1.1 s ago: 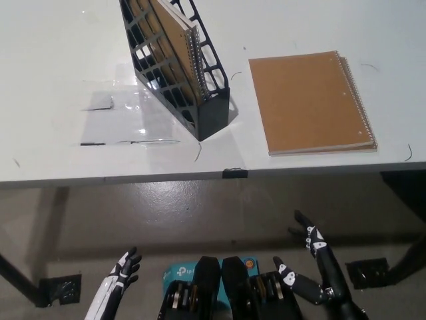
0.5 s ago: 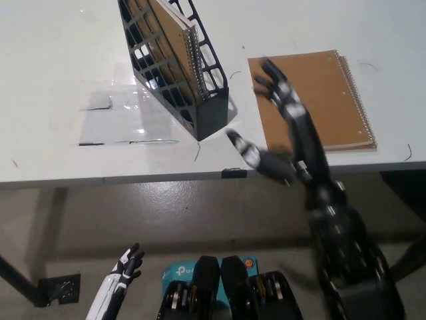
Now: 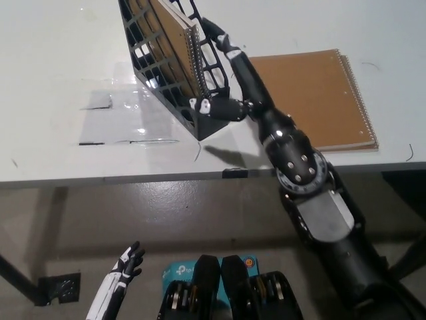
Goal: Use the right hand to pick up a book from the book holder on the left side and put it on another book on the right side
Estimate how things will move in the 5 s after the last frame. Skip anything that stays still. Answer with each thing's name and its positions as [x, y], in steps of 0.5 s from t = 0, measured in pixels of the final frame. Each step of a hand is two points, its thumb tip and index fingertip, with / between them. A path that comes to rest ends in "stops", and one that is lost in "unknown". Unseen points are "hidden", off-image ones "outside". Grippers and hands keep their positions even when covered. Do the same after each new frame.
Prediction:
brown spiral notebook: [170, 45] [170, 45] [170, 45] [168, 43] [166, 40] [173, 33] [184, 19] [214, 13] [258, 3] [312, 27] [311, 83]
left robot hand: [140, 271]/[138, 242] [141, 271]/[138, 242] [143, 272]/[141, 243] [148, 274]/[144, 244] [150, 276]/[147, 244] [153, 274]/[148, 240] [154, 270]/[149, 237] [155, 271]/[150, 236] [156, 273]/[150, 237] [154, 272]/[149, 237] [152, 269]/[149, 237]
right robot hand: [190, 101]/[203, 19] [171, 98]/[196, 25] [158, 91]/[193, 21] [160, 75]/[194, 17] [169, 49]/[198, 13] [187, 29]/[218, 2] outside outside outside [374, 0]/[376, 3] [352, 20]/[353, 25]

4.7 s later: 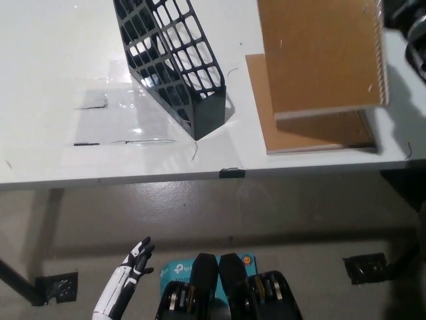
brown spiral notebook: [322, 45] [304, 107] [315, 91] [301, 80] [303, 84] [318, 104] [317, 108] stops
left robot hand: [152, 270]/[149, 237] [152, 269]/[148, 236] [153, 264]/[149, 231] [153, 265]/[148, 232] [152, 267]/[148, 233] [152, 269]/[147, 234] [154, 268]/[148, 233] [157, 238]/[153, 207] [166, 189]/[160, 164] [166, 166]/[156, 147] [159, 244]/[156, 216]
right robot hand: [374, 0]/[376, 3] [337, 33]/[338, 40] [354, 17]/[355, 24] [345, 20]/[351, 11] [348, 13]/[355, 2] outside [391, 0]/[423, 0] [369, 65]/[410, 24] [346, 121]/[400, 26] [294, 190]/[333, 110] [288, 262]/[318, 196]

